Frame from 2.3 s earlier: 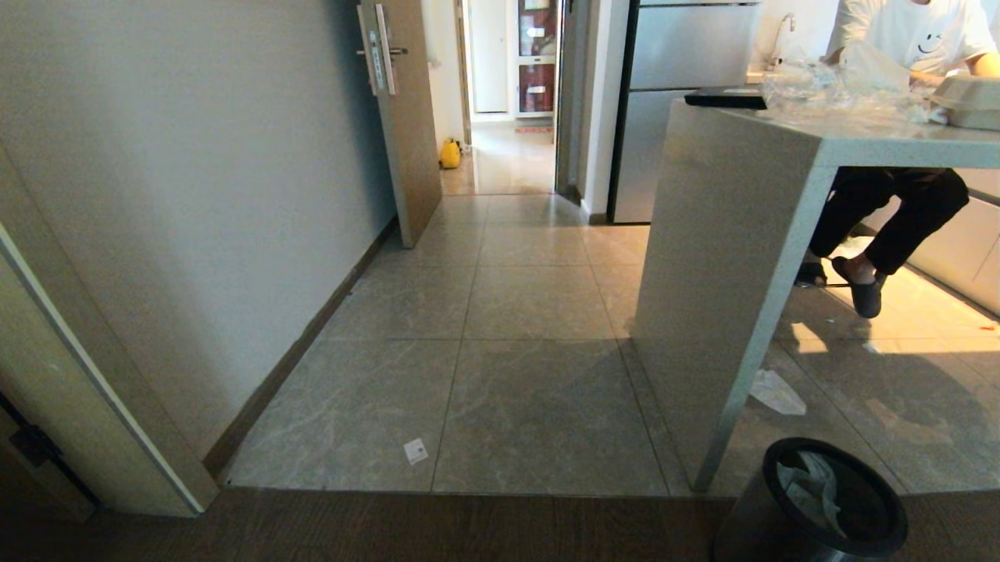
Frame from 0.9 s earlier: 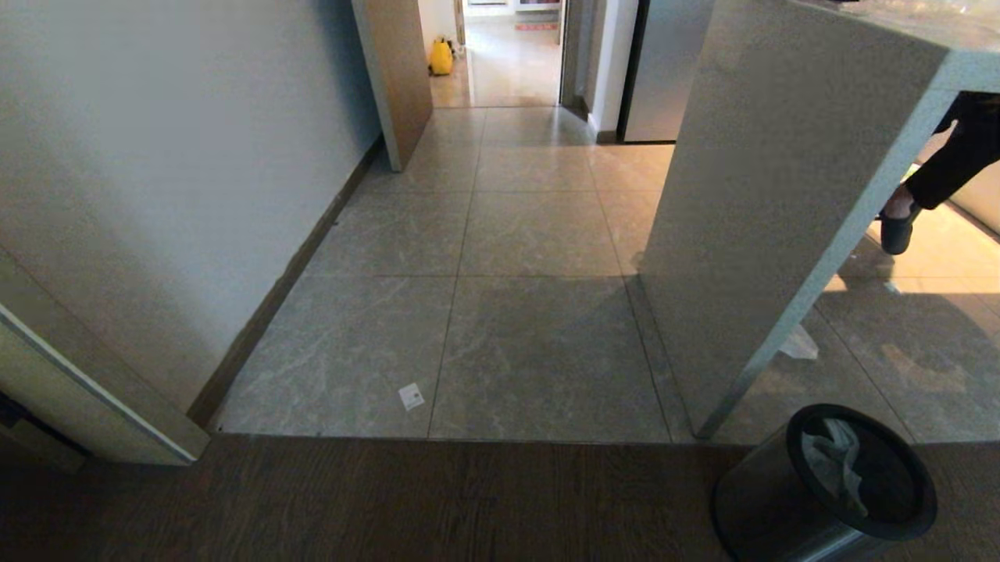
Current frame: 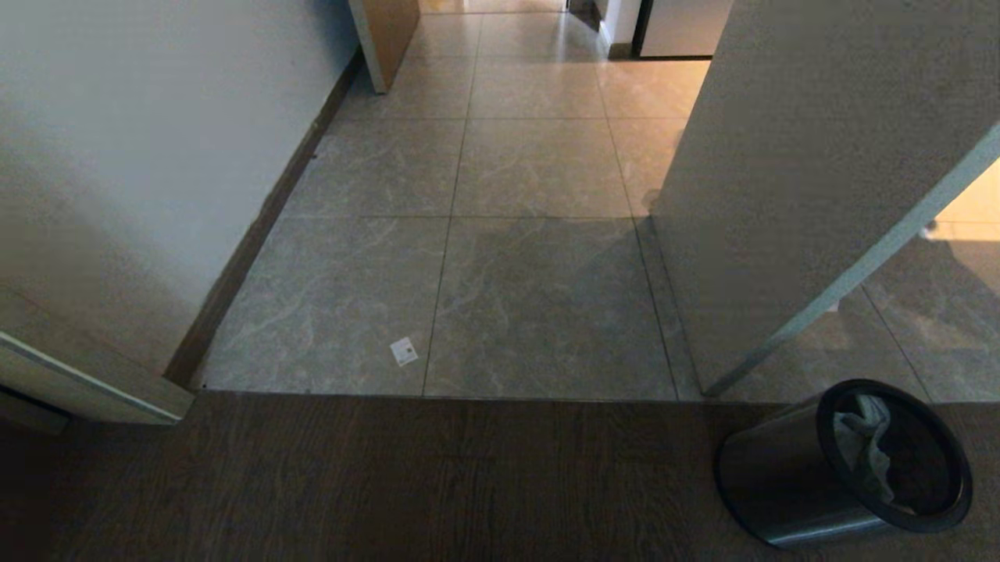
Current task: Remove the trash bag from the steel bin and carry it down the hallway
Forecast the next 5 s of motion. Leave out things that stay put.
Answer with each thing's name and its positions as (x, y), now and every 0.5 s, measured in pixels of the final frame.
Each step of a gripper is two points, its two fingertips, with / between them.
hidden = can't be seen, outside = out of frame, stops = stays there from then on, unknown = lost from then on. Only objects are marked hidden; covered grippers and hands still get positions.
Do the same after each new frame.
steel bin outer sleeve with black rim: (845, 464) (855, 456) (862, 450) (862, 450) (862, 450) (862, 450) (862, 450) (863, 450) (864, 450) (865, 450) (871, 442)
steel bin with black base: (839, 465) (848, 456) (855, 450) stops
white plastic trash bag with green print: (867, 451) (881, 447) (891, 443) (891, 443) (891, 443) (891, 443) (891, 443) (891, 443) (891, 443) (891, 443) (892, 434)
robot's right gripper: outside outside outside outside outside (990, 435)/outside (972, 448)/outside (958, 430)/outside (941, 441)/outside (951, 439)/outside (968, 446)/(990, 453)

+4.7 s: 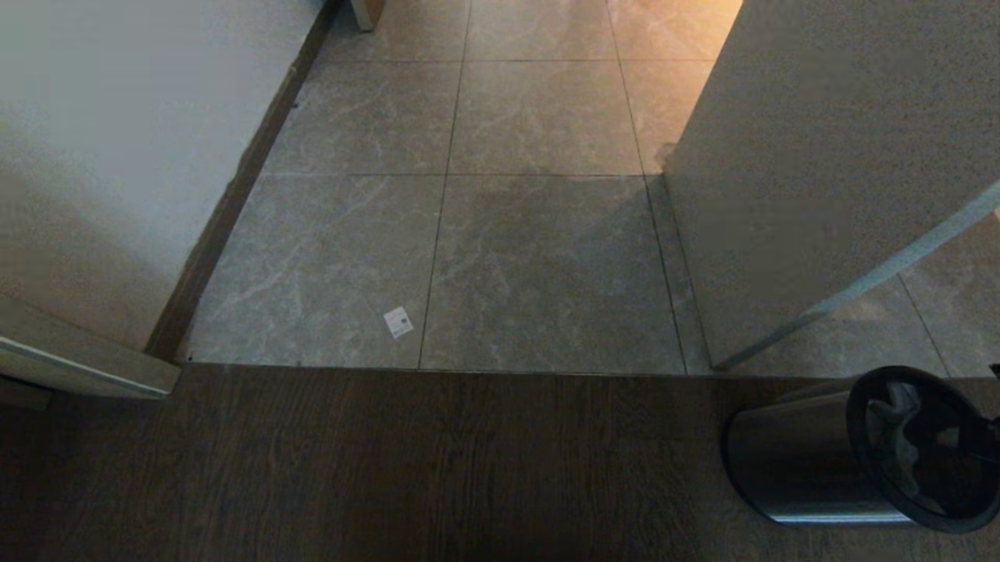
steel bin outer sleeve with black rim: (866, 450) (873, 438) (893, 424) (929, 407) (962, 390) (974, 390) (997, 387) hidden hidden hidden (995, 503)
steel bin with black base: (855, 450) (855, 441) (856, 433) (858, 428) stops
white plastic trash bag with green print: (891, 443) (893, 429) (894, 420) hidden hidden hidden (905, 418) stops
robot's right gripper: (956, 442)/outside (970, 443)/(993, 449) outside outside outside outside outside outside outside outside outside

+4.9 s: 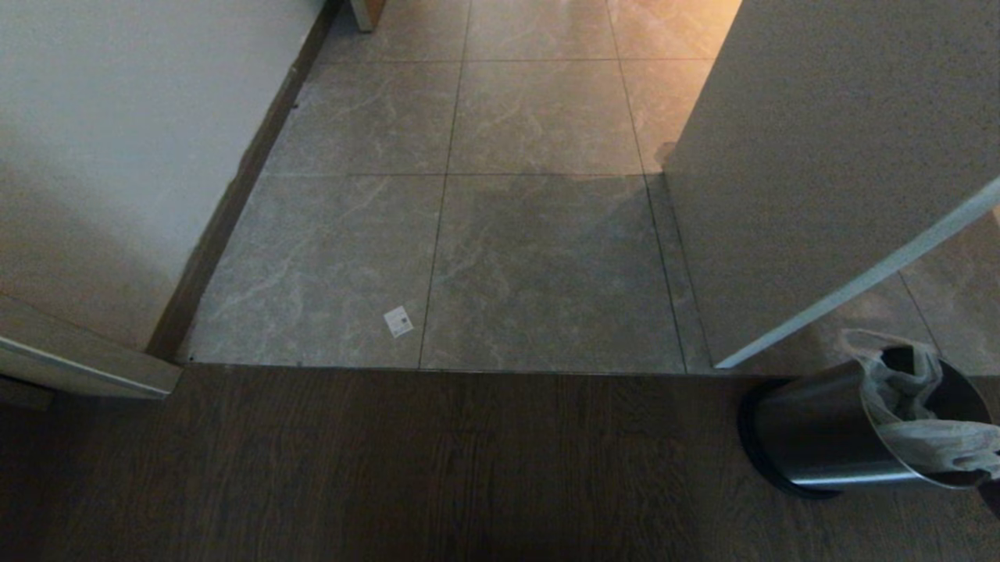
steel bin outer sleeve with black rim: (997, 496) (993, 516) (997, 518) hidden (998, 539) (997, 534) (995, 531) (992, 529) stops

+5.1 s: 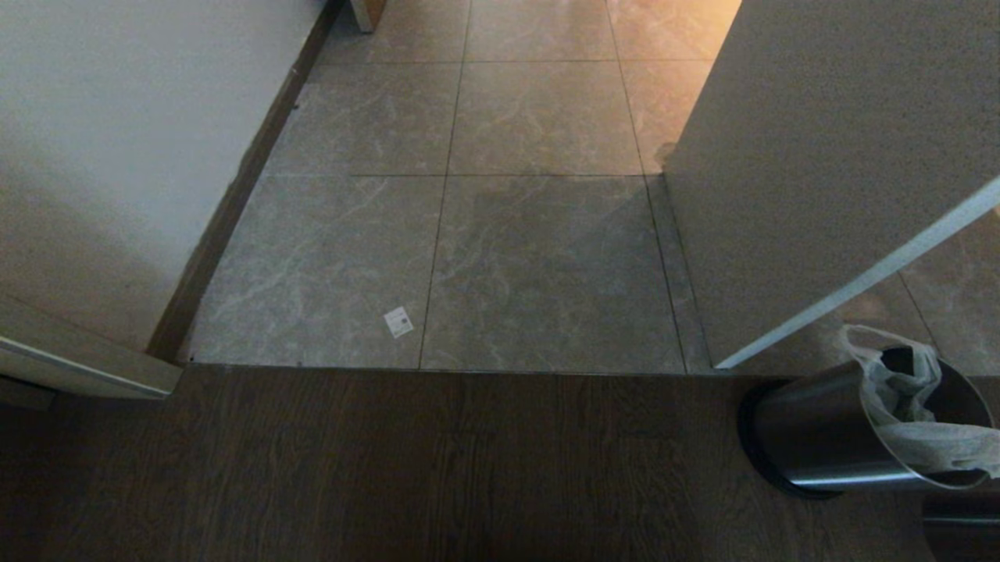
robot's right gripper: outside outside outside outside outside outside outside outside outside outside (935, 399)/(975, 355)

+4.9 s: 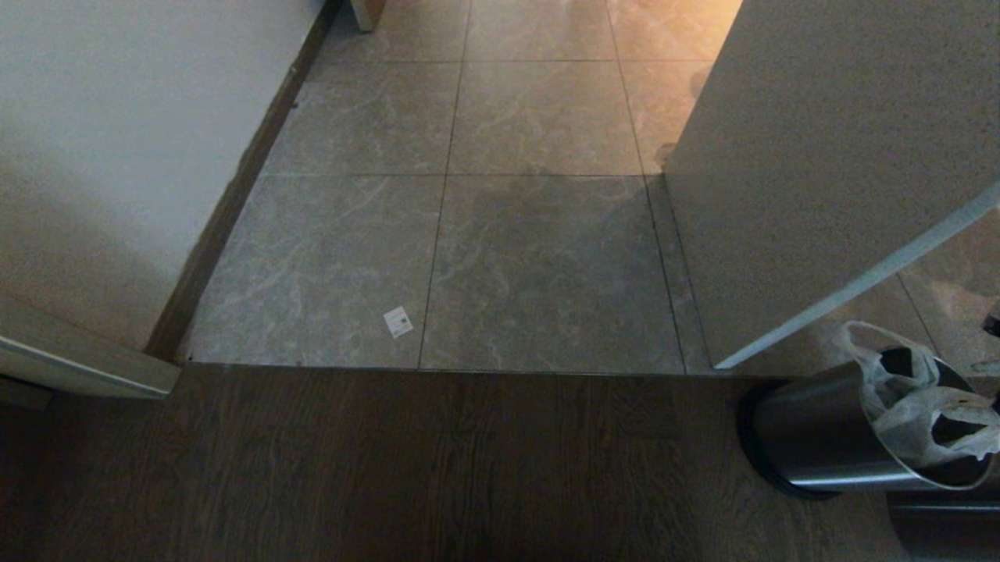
robot's right gripper: (948, 408)/(986, 363) (917, 368)/(960, 325) (953, 389)/(994, 338) (985, 394)/outside (970, 382)/outside (916, 378)/(955, 334) (929, 402)/(970, 359) (935, 410)/(977, 368) (930, 416)/(971, 375) (920, 420)/(960, 382) (898, 399)/(937, 362)

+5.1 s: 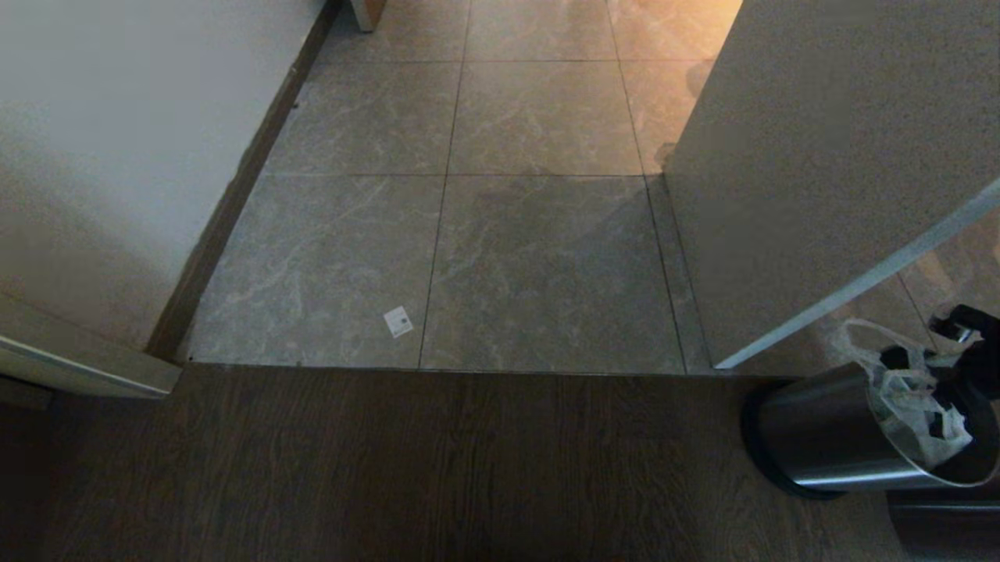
white plastic trash bag with green print: (906, 406) (910, 406) (912, 407) (915, 407) (924, 403) (946, 400) (961, 394) (935, 400) (882, 452) (830, 530) (853, 534)
robot's right gripper: (894, 395)/(933, 357) (880, 395)/(915, 358) (874, 401)/(903, 371) (888, 385)/(889, 384) (901, 372)/(902, 372) outside outside outside outside outside outside

